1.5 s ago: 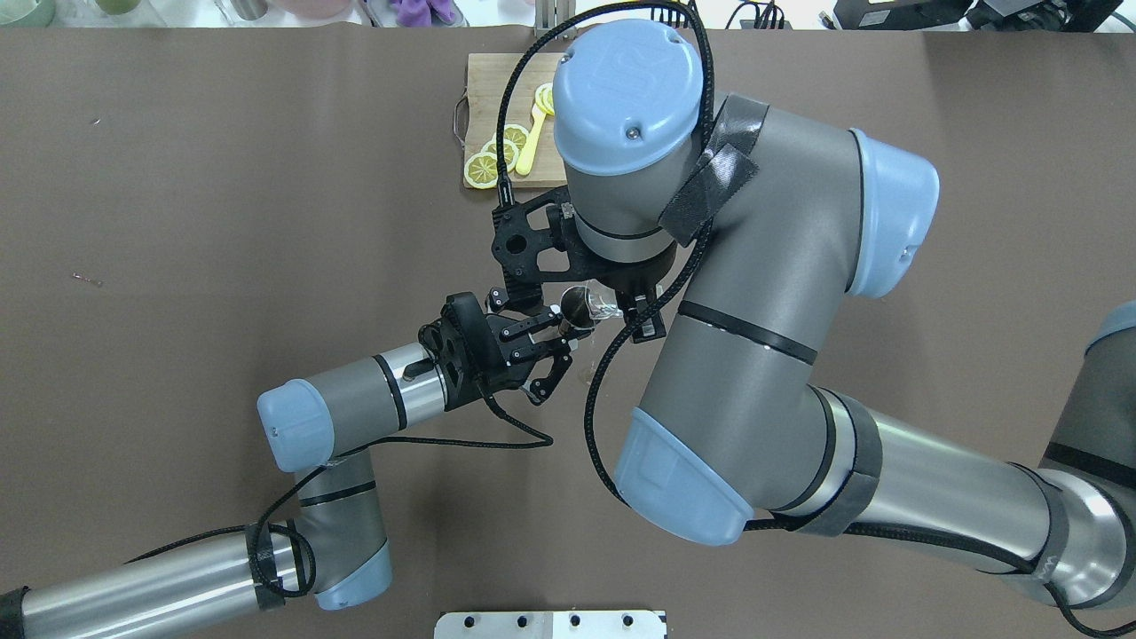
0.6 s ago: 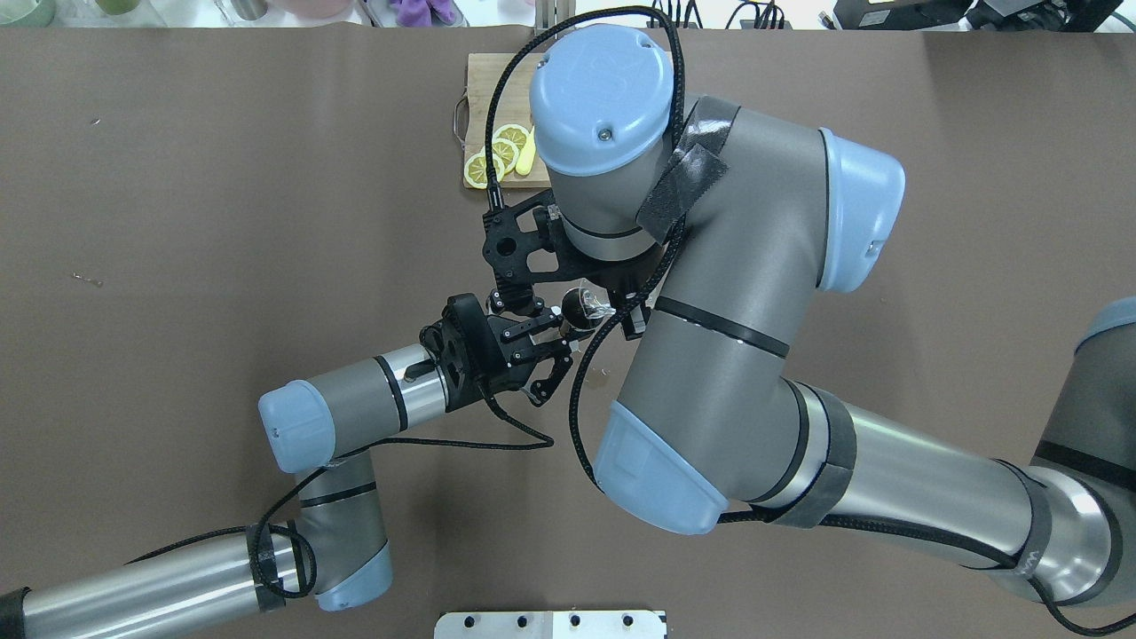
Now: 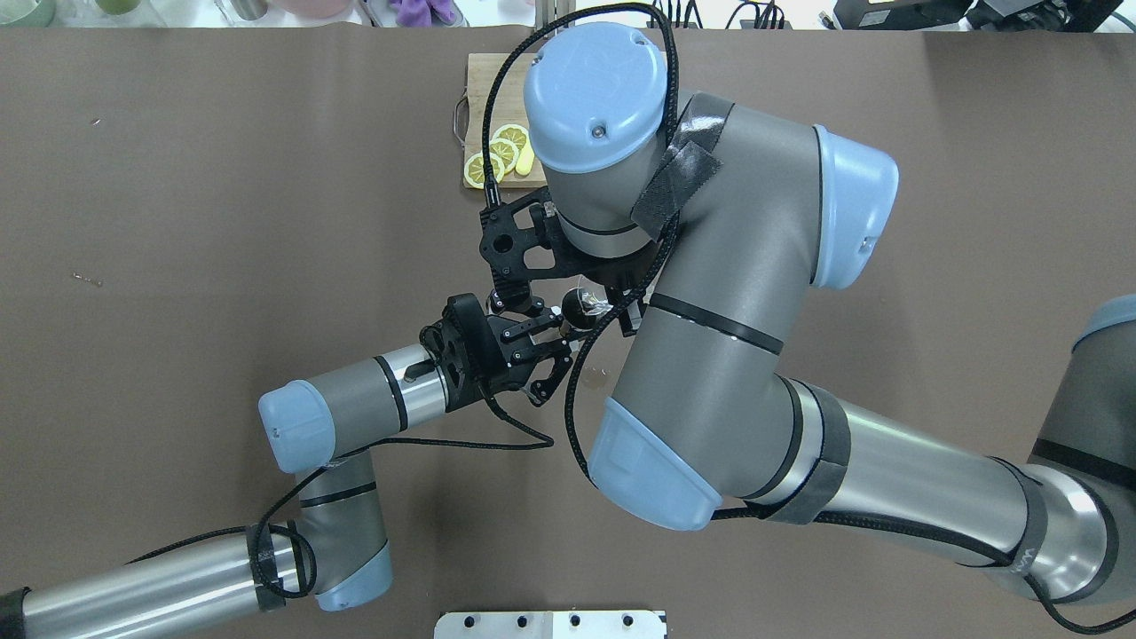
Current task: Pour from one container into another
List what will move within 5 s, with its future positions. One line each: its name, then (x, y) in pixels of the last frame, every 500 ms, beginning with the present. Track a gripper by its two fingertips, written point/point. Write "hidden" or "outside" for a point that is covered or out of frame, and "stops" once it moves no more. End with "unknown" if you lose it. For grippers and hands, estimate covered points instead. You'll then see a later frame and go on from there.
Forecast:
steel double-cone jigger: (579, 309) (579, 309) (579, 309) (578, 307) (575, 303) (566, 287) (537, 239) (494, 221) (441, 226) (388, 230) (355, 229)
small clear glass: (591, 300) (588, 294) (585, 287) (595, 262) (616, 218) (663, 177) (783, 146) (864, 136) (918, 140) (972, 145) (1002, 158)
robot's left gripper: (588, 315)/(596, 330) (588, 315)/(596, 330) (588, 315)/(595, 330) (588, 315)/(595, 330) (587, 315)/(595, 330) (571, 291)/(579, 306) (551, 247)/(560, 261) (502, 197)/(512, 211) (429, 208)/(438, 222) (382, 225)/(391, 238) (362, 239)/(371, 252)
robot's right gripper: (628, 319)/(616, 278) (628, 316)/(616, 275) (621, 312)/(609, 271) (618, 302)/(606, 260) (620, 265)/(612, 221) (670, 221)/(664, 177) (773, 187)/(767, 143) (895, 189)/(889, 146) (952, 189)/(948, 148) (973, 182)/(975, 143) (973, 176)/(981, 140)

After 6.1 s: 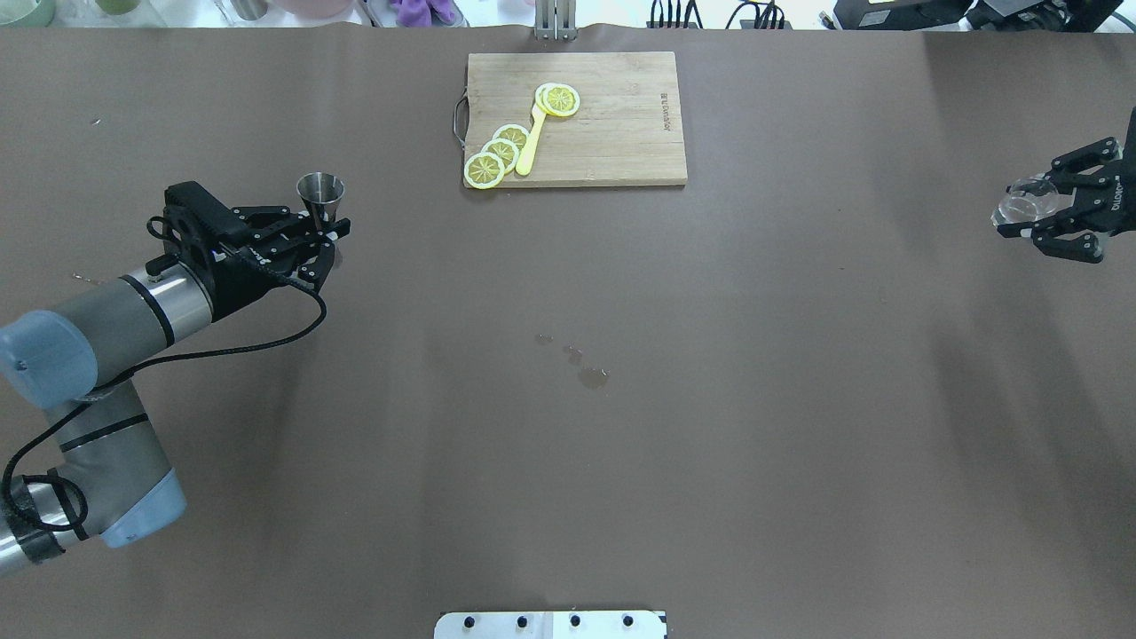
steel double-cone jigger: (325, 215) (278, 208) (231, 212) (202, 218) (208, 235) (208, 244) (202, 250) (196, 256) (193, 262) (192, 269) (196, 277)
small clear glass: (1024, 206) (1000, 236) (962, 255) (930, 275) (914, 289) (904, 296) stops
robot's left gripper: (339, 215)/(351, 225) (293, 202)/(307, 209) (245, 201)/(260, 206) (213, 206)/(229, 208) (218, 223)/(233, 222) (218, 236)/(233, 234) (209, 238)/(224, 234) (200, 246)/(215, 242) (193, 249)/(208, 245) (192, 252)/(208, 248) (195, 258)/(211, 254)
robot's right gripper: (999, 230)/(1007, 196) (975, 258)/(984, 226) (936, 273)/(946, 243) (905, 289)/(917, 261) (887, 303)/(899, 275) (881, 307)/(893, 279) (880, 308)/(891, 281) (879, 309)/(890, 282) (877, 312)/(889, 285) (876, 313)/(888, 285) (879, 325)/(900, 275)

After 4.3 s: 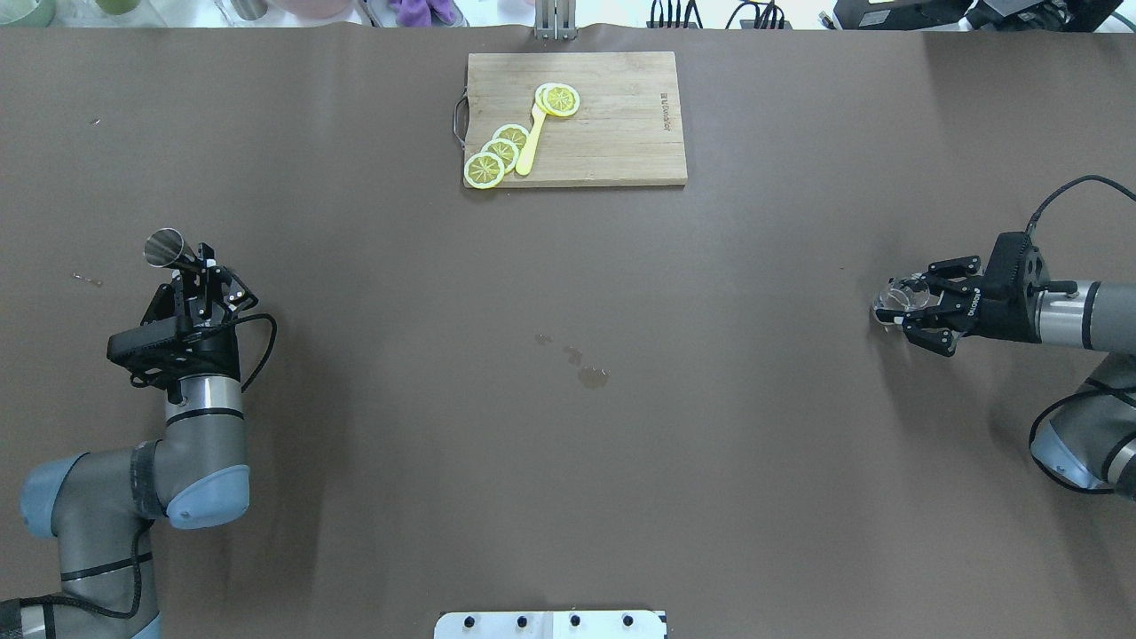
steel double-cone jigger: (190, 266) (195, 274) (198, 281) (185, 287) (177, 294) (172, 300) (175, 302) stops
robot's left gripper: (192, 251)/(207, 246) (195, 257)/(211, 253) (195, 263)/(211, 259) (184, 267)/(200, 264) (168, 274)/(184, 270) (170, 282)/(186, 278) (174, 285)/(190, 282) (169, 290)/(201, 284) (154, 299)/(213, 286) (149, 308)/(217, 294) (158, 322)/(227, 312)
robot's right gripper: (877, 313)/(888, 286) (878, 323)/(897, 277) (878, 325)/(899, 274) (879, 316)/(900, 264) (913, 272)/(937, 220) (962, 222)/(999, 178) (1005, 217)/(1058, 189) (1068, 232)/(1134, 217) (1081, 244)/outside (1098, 245)/outside outside

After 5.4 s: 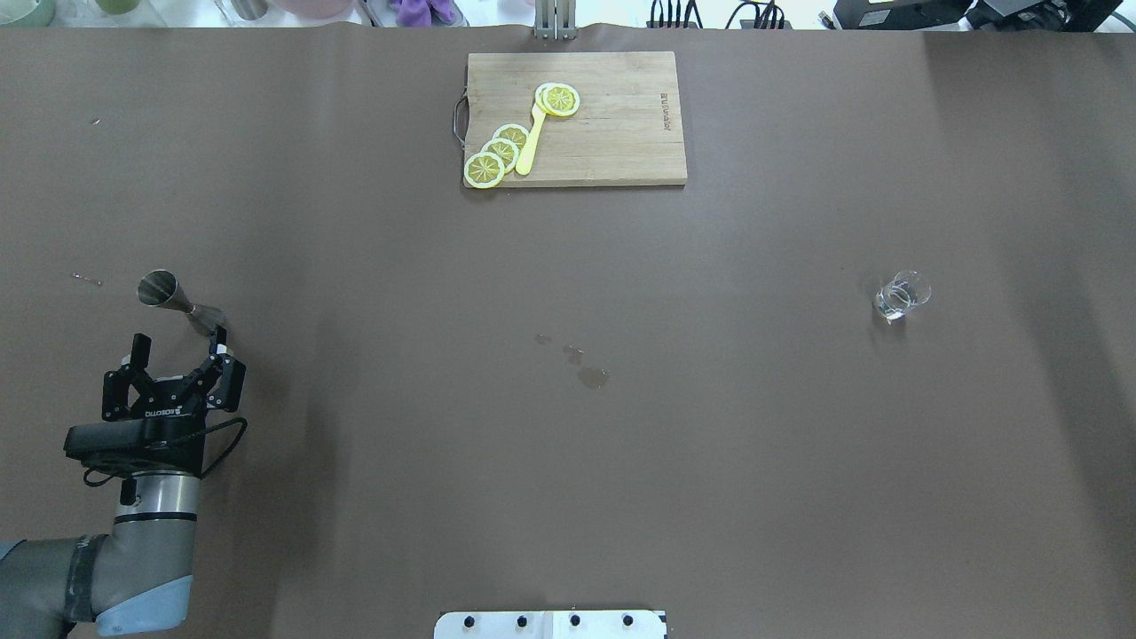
robot's left gripper: (149, 334)/(220, 326) (147, 345)/(220, 340) (162, 337)/(240, 335) (214, 307)/(293, 313) (261, 246)/(339, 259) (266, 195)/(340, 213) (248, 127)/(320, 153) (194, 102)/(267, 132) (123, 117)/(194, 134) outside/(65, 175) outside

